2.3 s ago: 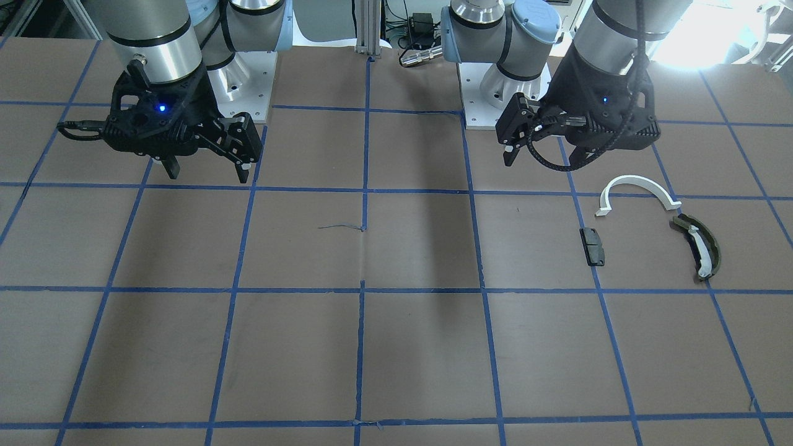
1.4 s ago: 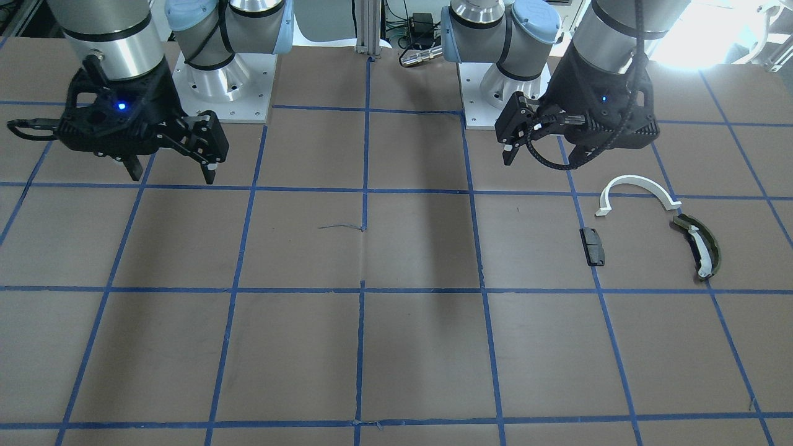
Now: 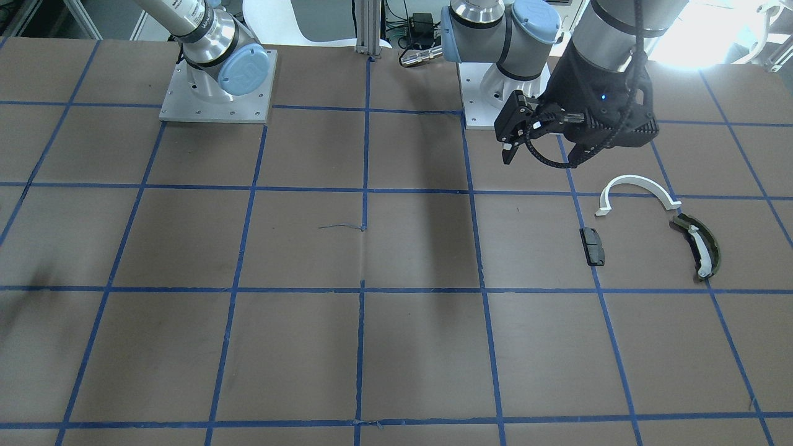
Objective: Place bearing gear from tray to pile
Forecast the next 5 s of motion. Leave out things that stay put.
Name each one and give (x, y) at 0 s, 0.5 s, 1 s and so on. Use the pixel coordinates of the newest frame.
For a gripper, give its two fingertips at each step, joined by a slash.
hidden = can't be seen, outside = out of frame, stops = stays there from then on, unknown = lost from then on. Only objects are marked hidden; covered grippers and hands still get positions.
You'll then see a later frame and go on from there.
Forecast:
robot's right gripper: outside outside outside outside outside outside outside (155, 273)/(141, 281) (287, 267)/(274, 271) (364, 258)/(353, 260) (375, 264)/(353, 269)

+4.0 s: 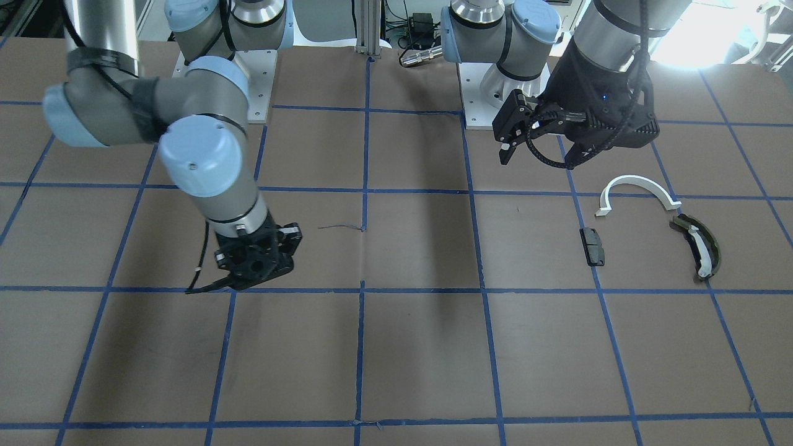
robot's left gripper: (564, 166)/(504, 162) (563, 167)/(504, 162) (564, 167)/(504, 162) (564, 173)/(505, 168) (478, 229)/(423, 228) (412, 250)/(364, 252) (397, 263)/(354, 265) (393, 265)/(353, 267) (383, 269)/(362, 270) (383, 271)/(369, 271) (447, 270)/(432, 270)
robot's right gripper: (278, 267)/(266, 271) (363, 258)/(351, 261) (375, 263)/(355, 267) (297, 273)/(244, 283) (105, 272)/(42, 286) outside outside outside outside outside outside

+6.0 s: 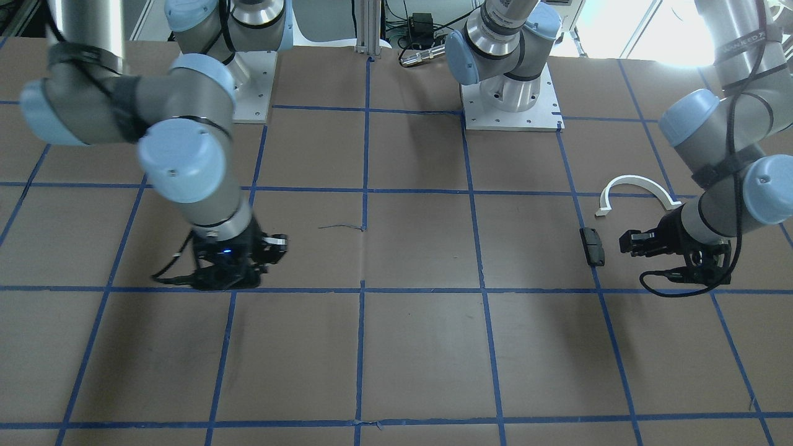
robot's left gripper: (643, 254)/(628, 254) (634, 256)/(621, 255) (647, 261)/(616, 260) (637, 260)/(590, 255) (568, 260)/(520, 260) (459, 268)/(410, 270) (390, 269)/(347, 270) (380, 271)/(345, 272) (379, 272)/(347, 274) (375, 273)/(349, 275) (365, 274)/(354, 275)
robot's right gripper: (258, 269)/(245, 270) (351, 263)/(340, 263) (365, 271)/(353, 270) (373, 272)/(343, 272) (330, 251)/(275, 252) (239, 179)/(174, 181) (208, 156)/(141, 159) stops

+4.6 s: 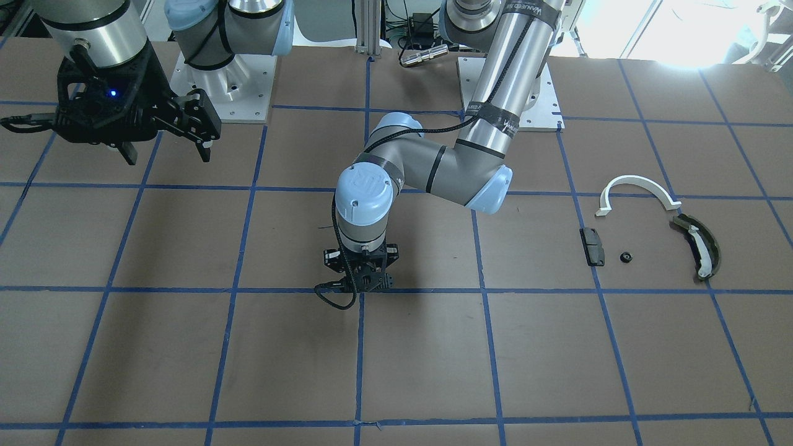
small black bearing gear: hidden hidden hidden hidden hidden (652, 244) (644, 253) (639, 257) stops
robot's left gripper: (371, 273)/(351, 275) (364, 275)/(353, 276) (420, 276)/(408, 278) (558, 268)/(546, 269) (655, 244)/(644, 244) (658, 246)/(649, 245) (646, 260)/(636, 259) (645, 260)/(636, 259) (645, 257)/(636, 256) (646, 255)/(633, 254) (656, 251)/(629, 248)

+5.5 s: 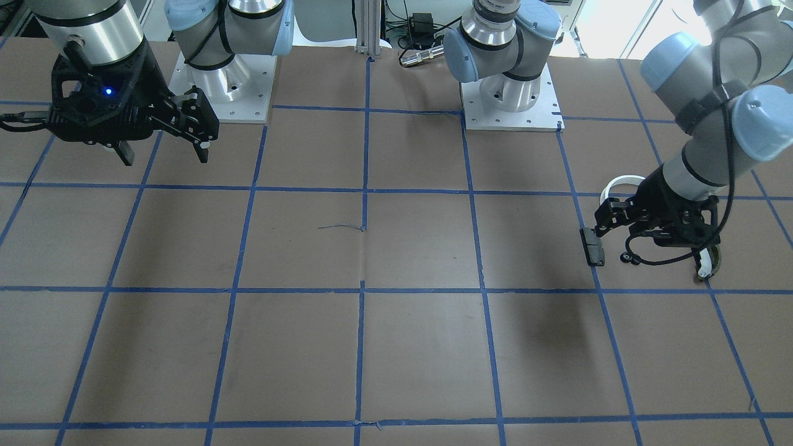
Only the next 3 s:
robot's left gripper: (630, 234)/(598, 234) (582, 203)/(538, 206) (570, 149)/(513, 148) (583, 151)/(525, 150) stops
robot's right gripper: (203, 159)/(135, 161) (202, 158)/(134, 160) (203, 160)/(134, 162) (200, 171)/(133, 164) stops

